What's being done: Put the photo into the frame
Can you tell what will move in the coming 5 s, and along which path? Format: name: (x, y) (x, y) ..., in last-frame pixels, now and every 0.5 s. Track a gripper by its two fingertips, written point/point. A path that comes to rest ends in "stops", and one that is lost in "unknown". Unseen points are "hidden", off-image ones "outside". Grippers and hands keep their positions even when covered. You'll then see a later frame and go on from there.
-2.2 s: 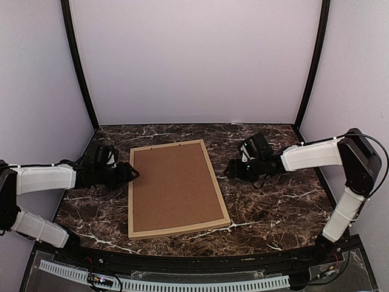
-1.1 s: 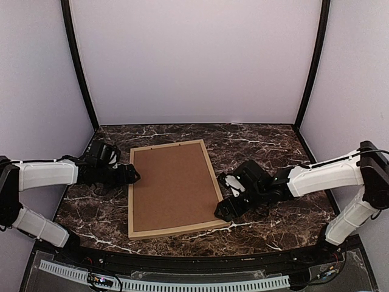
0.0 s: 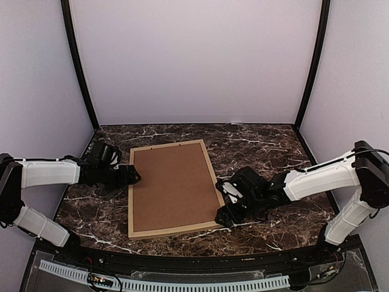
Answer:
wooden picture frame: (174, 188) (173, 187) (172, 186) (172, 185) (183, 186) (192, 186) (195, 187) (198, 187) (198, 187) (198, 191) (200, 195)
brown backing board: (174, 187) (173, 187) (172, 186) (172, 185) (183, 185) (192, 186) (195, 186) (197, 187) (198, 186) (198, 190) (200, 194)
robot's left gripper: (123, 184)/(140, 178) (124, 185)/(141, 180) (125, 188)/(142, 183) (126, 191)/(143, 186) (138, 196)/(152, 189) (162, 206)/(175, 204) (140, 149)/(157, 148) (147, 142)/(163, 141) (156, 151)/(170, 150) (152, 163)/(164, 161) (146, 194)/(161, 195)
robot's right gripper: (216, 220)/(232, 210) (215, 219)/(230, 210) (214, 216)/(230, 207) (214, 213)/(231, 205) (223, 195)/(242, 190) (243, 186)/(263, 185) (247, 191)/(268, 192) (246, 202)/(266, 205) (238, 204)/(257, 210) (242, 198)/(262, 204) (243, 178)/(264, 182)

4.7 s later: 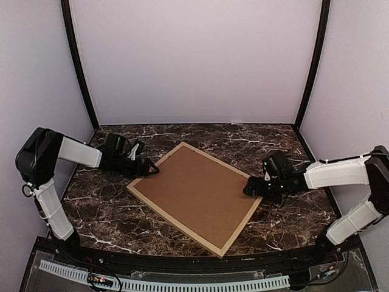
wooden picture frame: (199, 194) (201, 196) (204, 198) (207, 199) (207, 200) (207, 200) (205, 200) (205, 198) (205, 196) (204, 194) (203, 192)
brown backing board: (199, 193) (201, 195) (204, 197) (207, 198) (207, 198) (207, 198) (205, 198) (205, 197) (205, 195) (204, 193) (203, 191)
robot's left gripper: (147, 174)/(160, 171) (145, 205)/(161, 206) (148, 182)/(166, 186) (141, 184)/(160, 185) (140, 184)/(158, 184) (141, 189)/(160, 189) (147, 192)/(164, 191) (151, 190)/(168, 190) (152, 187)/(170, 187) stops
robot's right gripper: (244, 191)/(264, 197) (241, 173)/(261, 175) (250, 174)/(271, 174) (260, 187)/(282, 186) (265, 189)/(286, 189) (263, 190)/(283, 190) (261, 190)/(281, 192) (260, 190)/(279, 192) (260, 189)/(277, 192) (258, 187)/(275, 190) (255, 186)/(274, 187)

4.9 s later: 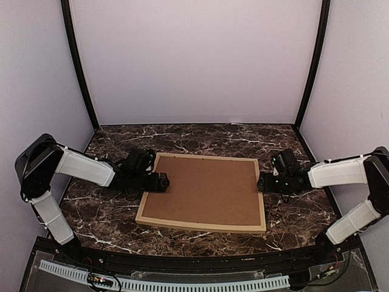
wooden picture frame: (203, 192) (202, 191) (202, 190) (202, 189) (204, 189) (211, 192) (222, 197) (229, 200) (221, 199) (207, 196) (203, 195)
brown backing board: (203, 191) (202, 190) (202, 189) (202, 188) (204, 188) (211, 191) (222, 196) (229, 200) (221, 198) (207, 195) (203, 194)
robot's left gripper: (151, 184)/(171, 185) (150, 184)/(170, 185) (150, 184)/(170, 185) (150, 183)/(170, 184) (150, 183)/(170, 184) (156, 184)/(177, 185) (170, 192)/(190, 194) (169, 196)/(188, 197) (160, 194)/(178, 191) (145, 192)/(164, 187) (130, 181)/(148, 174)
robot's right gripper: (256, 186)/(274, 188) (254, 185)/(273, 186) (253, 184)/(273, 185) (252, 182)/(272, 184) (252, 182)/(272, 184) (246, 189)/(266, 189) (258, 184)/(279, 186) (272, 194)/(292, 200) (264, 195)/(282, 201) (244, 189)/(261, 194) (255, 181)/(273, 185)

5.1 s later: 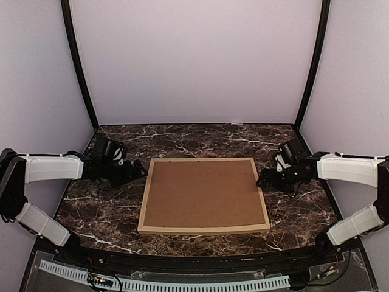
wooden picture frame: (203, 195) (203, 195) (203, 195) (203, 195) (203, 195) (201, 192) (199, 189) (196, 187) stops
brown backing board: (203, 194) (203, 194) (203, 194) (203, 194) (203, 194) (201, 191) (199, 188) (196, 186) stops
robot's left gripper: (130, 180)/(148, 174) (135, 184)/(152, 177) (137, 184)/(153, 178) (139, 187)/(155, 180) (145, 197)/(163, 191) (146, 194)/(164, 189) (145, 189)/(164, 185) (142, 186)/(160, 183) stops
robot's right gripper: (257, 184)/(276, 188) (262, 194)/(281, 197) (263, 197)/(282, 199) (262, 200)/(281, 201) (260, 200)/(279, 202) (258, 200)/(277, 201) (254, 199)/(273, 201) (249, 195)/(268, 198) (248, 195)/(268, 196) (248, 195)/(269, 194) (248, 194)/(269, 192)

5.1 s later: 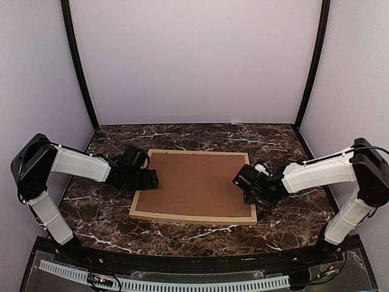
wooden picture frame: (195, 186) (199, 187) (205, 188) (207, 187) (207, 187) (206, 187) (205, 188) (203, 189) (200, 190) stops
brown backing board: (195, 185) (199, 186) (205, 187) (207, 186) (207, 186) (206, 186) (205, 187) (203, 188) (200, 189) stops
robot's left gripper: (142, 186)/(160, 183) (144, 188)/(163, 186) (150, 191)/(168, 190) (151, 192)/(170, 190) (150, 191)/(168, 188) (147, 187)/(166, 183) (148, 184)/(164, 178) (144, 182)/(160, 175) (142, 182)/(158, 176) (141, 182)/(158, 176) (145, 181)/(160, 175)
robot's right gripper: (248, 194)/(270, 192) (253, 191)/(273, 193) (260, 189)/(280, 190) (262, 185)/(283, 185) (260, 174)/(280, 176) (249, 174)/(267, 178) (246, 178)/(262, 183) (242, 186)/(259, 189) (252, 173)/(269, 175) stops

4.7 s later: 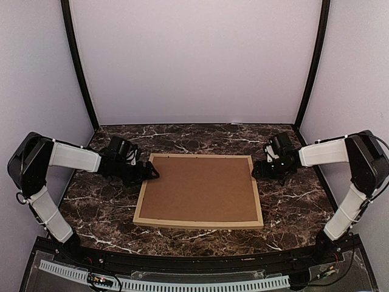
wooden picture frame: (199, 190) (199, 190) (198, 187) (196, 185) (195, 186) (194, 187) (193, 190) stops
robot's right gripper: (253, 174)/(269, 175) (251, 175)/(267, 176) (248, 172)/(263, 174) (244, 170)/(259, 172) (245, 171)/(259, 175) (246, 172)/(259, 177) (248, 178)/(261, 183) (248, 180)/(262, 184) stops

